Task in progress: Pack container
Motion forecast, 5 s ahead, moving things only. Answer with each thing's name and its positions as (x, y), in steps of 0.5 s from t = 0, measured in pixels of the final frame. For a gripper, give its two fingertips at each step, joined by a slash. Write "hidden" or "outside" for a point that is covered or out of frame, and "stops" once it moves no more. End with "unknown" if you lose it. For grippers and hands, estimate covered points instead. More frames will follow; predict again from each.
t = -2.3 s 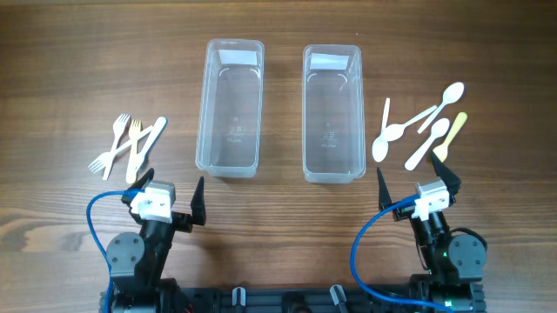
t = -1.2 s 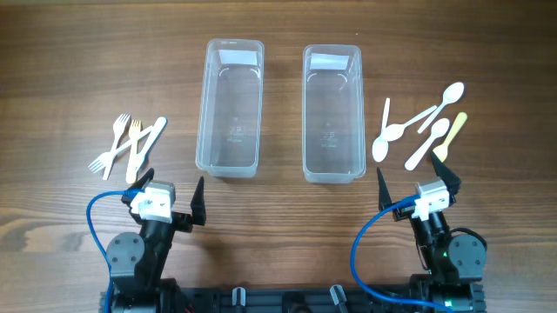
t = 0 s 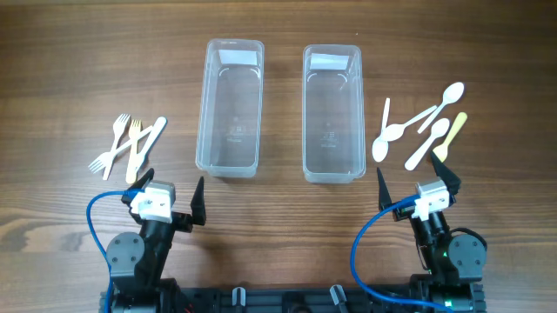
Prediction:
yellow plastic spoon: (449, 138) (449, 138) (449, 138) (449, 138) (449, 138) (449, 138) (449, 138) (449, 138) (449, 138) (449, 142) (418, 108)
robot's right gripper: (380, 169)/(428, 153) (380, 169)/(428, 153) (380, 169)/(428, 153) (380, 168)/(429, 152) (445, 126)/(508, 130) (384, 79)/(428, 75) (444, 101)/(484, 121) (461, 130)/(479, 141) (445, 139)/(462, 148) (443, 143)/(444, 144) (450, 106)/(452, 107)

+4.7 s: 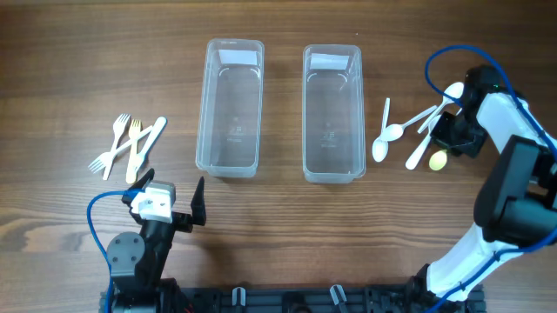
yellow plastic spoon: (448, 144) (398, 83) (333, 127) (330, 131) (326, 134) (325, 136) (325, 136) (325, 136) (325, 136) (342, 134) (342, 134)
white spoon with wide handle: (426, 143) (426, 143) (426, 143) (426, 143) (426, 143) (427, 144) (430, 145) (397, 145) (340, 142) (313, 125) (313, 125)
robot's right gripper: (444, 148)/(446, 149) (392, 95)/(395, 95) (329, 116)/(353, 115) (431, 101)/(464, 114) (438, 122)/(456, 135) (426, 141)/(438, 150) (425, 143)/(432, 148) (445, 136)/(446, 136) (350, 115)/(350, 115) (346, 116)/(370, 117) (470, 98)/(499, 121)

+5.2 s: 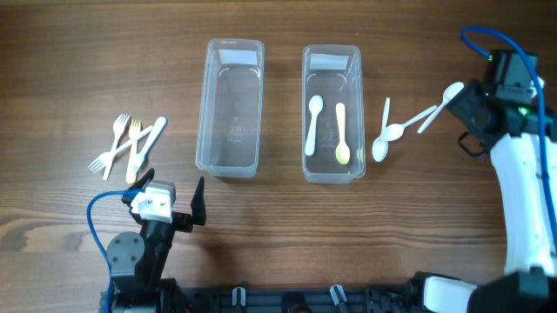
white plastic spoon: (442, 106) (442, 106) (442, 106) (443, 107) (446, 110) (448, 96) (408, 82) (340, 109) (328, 124) stops
robot's right gripper: (464, 101)/(491, 123) (454, 107)/(480, 128) (450, 83)/(471, 101) (441, 97)/(458, 115) (443, 110)/(451, 118) (450, 115)/(450, 116) (381, 74)/(382, 74) (325, 109)/(351, 109) (409, 97)/(446, 118) (414, 95)/(437, 123) (398, 100)/(416, 127)

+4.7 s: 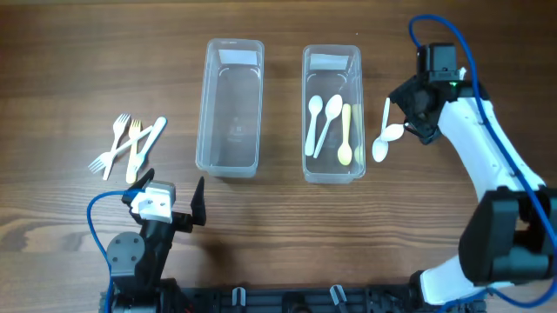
white plastic spoon: (408, 123) (408, 123) (408, 123) (411, 121) (426, 110) (394, 105) (339, 129) (318, 146) stops
robot's right gripper: (402, 99)/(423, 127) (402, 104)/(419, 130) (398, 116)/(415, 139) (398, 125)/(403, 131) (419, 121)/(420, 122) (395, 96)/(396, 96) (338, 114)/(351, 112) (354, 111)/(383, 113) (383, 114)/(412, 119) (376, 119)/(400, 124) (375, 126)/(396, 131)

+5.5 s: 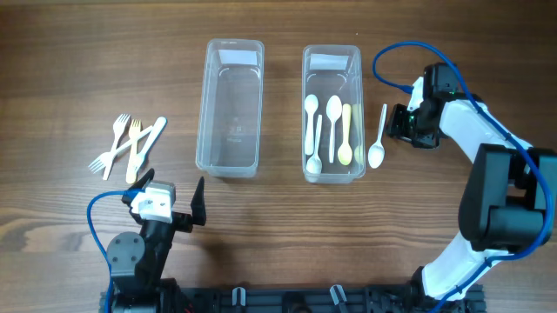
white plastic spoon: (333, 127) (333, 127) (333, 127) (333, 127) (333, 127) (333, 127) (334, 125) (335, 116) stops
white plastic spoon: (379, 137) (379, 137) (379, 137) (382, 138) (386, 140) (382, 138) (355, 123) (325, 146) stops
robot's right gripper: (387, 131)/(400, 135) (384, 130)/(399, 136) (381, 129)/(397, 136) (375, 129)/(391, 135) (387, 134)/(391, 136) (404, 127)/(405, 127) (344, 113)/(351, 112) (398, 93)/(440, 94) (415, 91)/(468, 92) (408, 92)/(458, 94) (403, 94)/(452, 96)

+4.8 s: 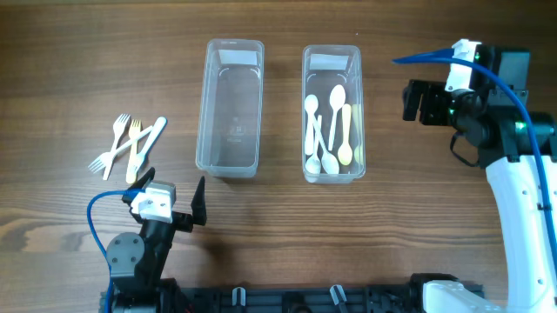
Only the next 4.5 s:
robot's left gripper: (155, 169)/(201, 178) (158, 165)/(205, 176) (111, 122)/(168, 119) (131, 121)/(173, 115) (124, 156)/(165, 132) (111, 175)/(112, 132) (114, 168)/(115, 138) (121, 156)/(120, 133) (126, 156)/(126, 142) (127, 159)/(127, 142)

